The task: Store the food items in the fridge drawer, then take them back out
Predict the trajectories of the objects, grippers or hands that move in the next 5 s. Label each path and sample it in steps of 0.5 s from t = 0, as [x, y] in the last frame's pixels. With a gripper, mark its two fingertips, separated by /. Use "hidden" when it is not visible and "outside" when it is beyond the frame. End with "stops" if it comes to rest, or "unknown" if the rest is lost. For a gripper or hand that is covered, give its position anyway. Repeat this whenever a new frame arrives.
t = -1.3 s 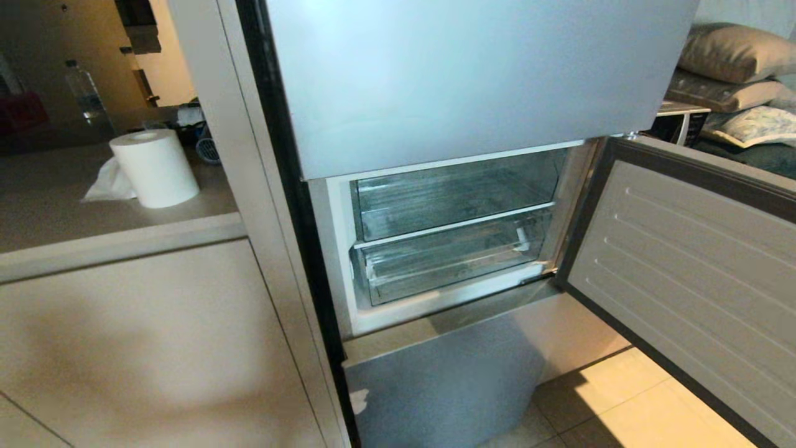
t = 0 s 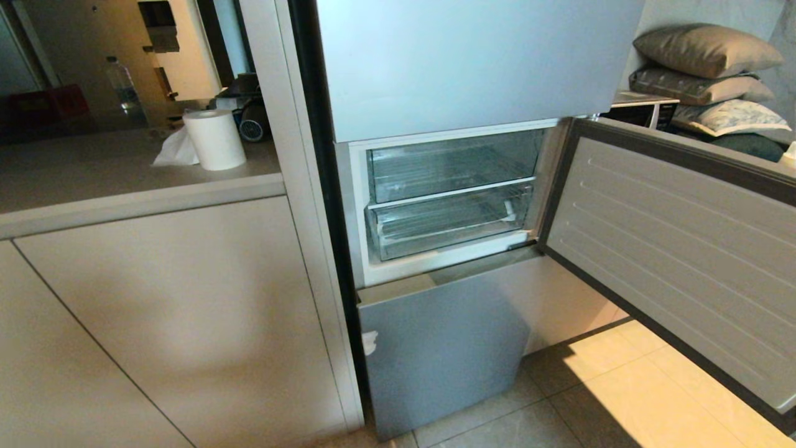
silver middle fridge door: [683, 246] [683, 246] [683, 246] [683, 246] [683, 246] [683, 251] [683, 258] [676, 273] [649, 281] [579, 267] [516, 253]
robot's right gripper: outside outside outside outside outside outside outside outside outside [663, 252]/[664, 253] [529, 236]/[530, 236]

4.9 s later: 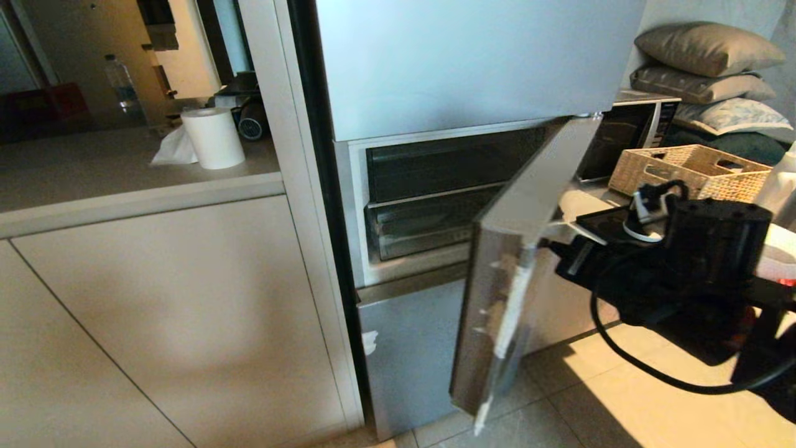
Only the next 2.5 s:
silver middle fridge door: [519, 255] [500, 237] [480, 220] [465, 205] stops
robot's right gripper: [547, 241]/[548, 242] [432, 189]/[432, 189] [417, 193]/[418, 193] [554, 224]/[555, 224] outside outside

